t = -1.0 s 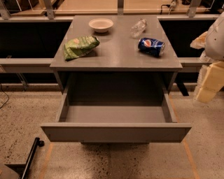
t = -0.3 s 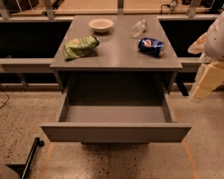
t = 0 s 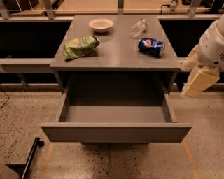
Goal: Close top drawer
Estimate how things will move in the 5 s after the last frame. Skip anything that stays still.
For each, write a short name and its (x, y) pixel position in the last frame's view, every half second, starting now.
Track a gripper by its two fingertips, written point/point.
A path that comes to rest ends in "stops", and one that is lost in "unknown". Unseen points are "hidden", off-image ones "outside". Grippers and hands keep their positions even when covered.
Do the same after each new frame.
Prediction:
gray top drawer: (116, 109) (116, 109) (116, 109) (116, 109) (116, 109) (116, 109) (116, 108) (116, 108) (116, 107) (116, 107) (116, 103)
robot gripper: (183, 96)/(182, 69) (172, 107)/(171, 93) (169, 114)/(169, 102) (170, 122)/(170, 108) (171, 133)/(172, 121) (173, 138)/(173, 126) (173, 139)/(173, 127) (173, 139)/(173, 127) (173, 139)/(173, 127) (174, 139)/(174, 127) (171, 135)/(170, 123)

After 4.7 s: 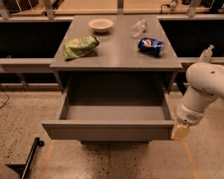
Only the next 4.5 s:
gray top drawer: (116, 107) (116, 101) (116, 95) (116, 91) (116, 90) (116, 88) (116, 86) (116, 86) (116, 85) (116, 84)
robot gripper: (174, 139)/(174, 128) (169, 132)/(169, 121) (166, 123)/(166, 113) (164, 113)/(165, 104) (160, 109)/(162, 101) (157, 109)/(159, 100) (157, 109)/(159, 100) (157, 110)/(158, 100) (158, 116)/(157, 96) (160, 122)/(156, 93)

